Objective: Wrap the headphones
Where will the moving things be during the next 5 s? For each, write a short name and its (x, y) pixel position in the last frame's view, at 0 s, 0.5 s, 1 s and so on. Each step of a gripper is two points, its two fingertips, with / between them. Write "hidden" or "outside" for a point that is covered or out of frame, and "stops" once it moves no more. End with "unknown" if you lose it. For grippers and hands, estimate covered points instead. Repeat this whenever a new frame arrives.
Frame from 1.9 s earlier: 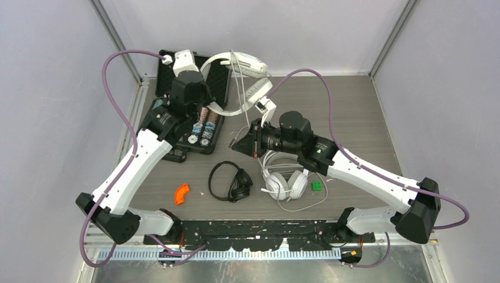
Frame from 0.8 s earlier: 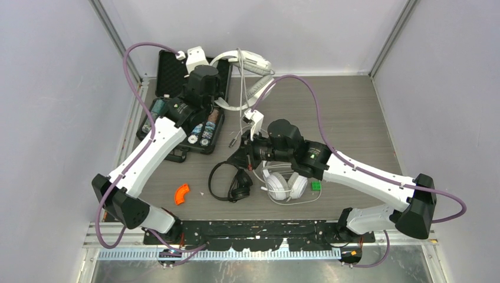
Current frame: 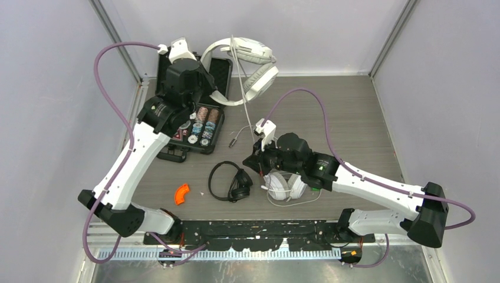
large white headphones with grey cable: (241, 70) (242, 72) (244, 77) (249, 92) (254, 108) (257, 123) (250, 140) (244, 154) (241, 157) (239, 154) (237, 151)
robot's left gripper: (208, 78)/(211, 77) (209, 82)/(212, 81) (209, 79)/(212, 78) (218, 93)/(221, 93) (225, 106)/(228, 106) (237, 115)/(240, 115) (237, 121)/(238, 123) (237, 123)/(238, 125) (237, 118)/(237, 121) (238, 116)/(238, 119) (235, 109)/(236, 112)
robot's right gripper: (244, 162)/(244, 162) (246, 162)/(247, 161) (254, 165)/(254, 164) (265, 155)/(266, 154) (270, 150)/(272, 148) (274, 141)/(274, 140) (274, 141)/(275, 141) (270, 157)/(271, 157) (269, 166)/(270, 166) (265, 169)/(265, 168) (257, 168)/(257, 167)

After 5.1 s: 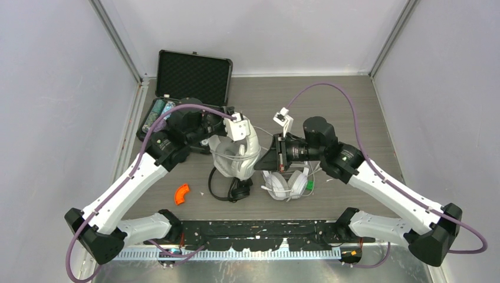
large white headphones with grey cable: (235, 151) (229, 149) (227, 143) (233, 135) (241, 125) (250, 115) (257, 102) (261, 98) (262, 96) (265, 98) (269, 97)
robot's left gripper: (233, 109)/(234, 111) (222, 106)/(224, 109) (213, 104)/(215, 107) (211, 103)/(213, 105) (219, 105)/(222, 107) (221, 100)/(224, 102) (221, 96)/(224, 96) (225, 95)/(228, 95) (229, 95)/(232, 94) (232, 98)/(234, 98) (235, 101)/(238, 101)
robot's right gripper: (255, 167)/(255, 167) (246, 164)/(246, 164) (242, 156)/(242, 155) (241, 148)/(241, 148) (255, 128)/(256, 128) (251, 124)/(252, 124) (255, 129)/(256, 129) (258, 133)/(259, 133) (252, 131)/(252, 131) (244, 132)/(244, 131) (257, 141)/(259, 140)

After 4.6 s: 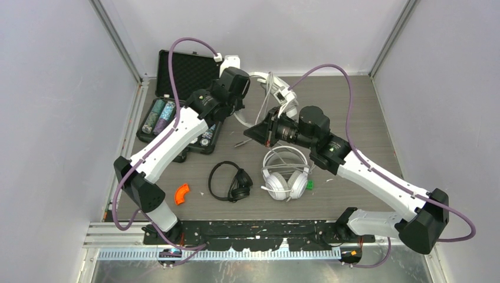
large white headphones with grey cable: (266, 99) (269, 97) (273, 94) (266, 85) (263, 86) (261, 109) (259, 133) (256, 152) (254, 154) (252, 153) (249, 151)
robot's left gripper: (232, 98)/(235, 98) (236, 100)/(239, 100) (238, 97)/(241, 97) (233, 93)/(236, 92) (236, 97)/(238, 97) (253, 100)/(255, 100) (247, 112)/(248, 114) (251, 115)/(251, 118) (252, 115)/(252, 119) (255, 113)/(255, 116) (250, 111)/(249, 114)
robot's right gripper: (244, 133)/(245, 132) (259, 145)/(260, 144) (263, 158)/(265, 156) (271, 166)/(272, 164) (275, 159)/(275, 158) (275, 133)/(276, 133) (274, 142)/(274, 141) (274, 157)/(274, 156) (272, 165)/(273, 165) (270, 167)/(270, 167) (264, 161)/(265, 161)

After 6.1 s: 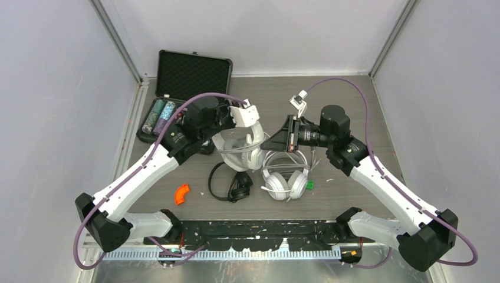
large white headphones with grey cable: (241, 145) (241, 131) (244, 117) (251, 104) (259, 94) (265, 88) (268, 82) (269, 79) (268, 77) stops
robot's left gripper: (229, 105)/(231, 108) (214, 104)/(216, 106) (210, 102)/(213, 103) (212, 101)/(215, 101) (222, 92)/(225, 92) (230, 93)/(233, 92) (233, 86)/(236, 86) (234, 83)/(237, 83) (232, 82)/(235, 82) stops
robot's right gripper: (261, 147)/(261, 147) (256, 141)/(256, 142) (253, 138)/(254, 138) (248, 140)/(249, 140) (255, 139)/(257, 138) (254, 147)/(258, 143) (253, 147)/(260, 139) (250, 150)/(257, 141) (255, 151)/(256, 150) (254, 156)/(257, 152) (262, 160)/(270, 147)

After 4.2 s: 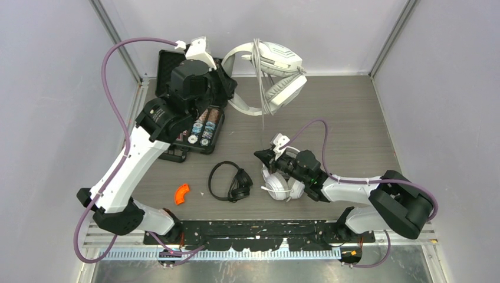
large white headphones with grey cable: (266, 77) (265, 77) (264, 77) (265, 78) (264, 85) (260, 100) (260, 132) (256, 151) (254, 153) (253, 151) (259, 147)
robot's left gripper: (232, 82)/(235, 81) (229, 81)/(232, 80) (229, 81)/(232, 81) (230, 80)/(233, 79) (230, 88)/(233, 88) (229, 95)/(232, 95) (237, 115)/(239, 117) (238, 124)/(240, 127) (238, 121)/(239, 124) (244, 111)/(244, 114) (252, 109)/(252, 112)
robot's right gripper: (255, 152)/(255, 152) (259, 157)/(265, 147) (256, 161)/(265, 147) (253, 152)/(258, 144) (265, 141)/(266, 141) (274, 134)/(275, 134) (283, 134)/(284, 133) (286, 143)/(286, 143) (283, 148)/(283, 148) (282, 154)/(282, 154) (285, 147)/(286, 147)

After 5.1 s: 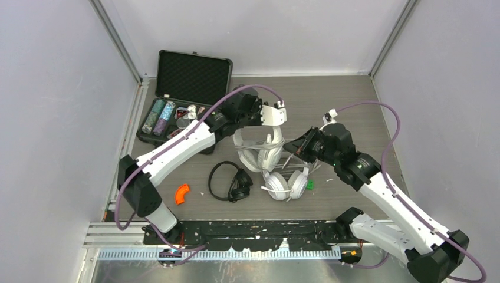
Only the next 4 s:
large white headphones with grey cable: (259, 147) (259, 138) (255, 132) (254, 131) stops
robot's left gripper: (252, 109)/(253, 112) (252, 106)/(252, 108) (246, 103)/(248, 113) (246, 102)/(248, 118) (247, 99)/(252, 115) (249, 95)/(261, 109) (243, 91)/(264, 103) (232, 117)/(253, 127) (226, 118)/(247, 127)
robot's right gripper: (286, 145)/(286, 146) (284, 132)/(284, 132) (277, 123)/(277, 123) (274, 121)/(275, 124) (273, 124)/(274, 126) (282, 108)/(291, 117) (305, 109)/(322, 119) (312, 133)/(329, 139) (317, 139)/(334, 144)

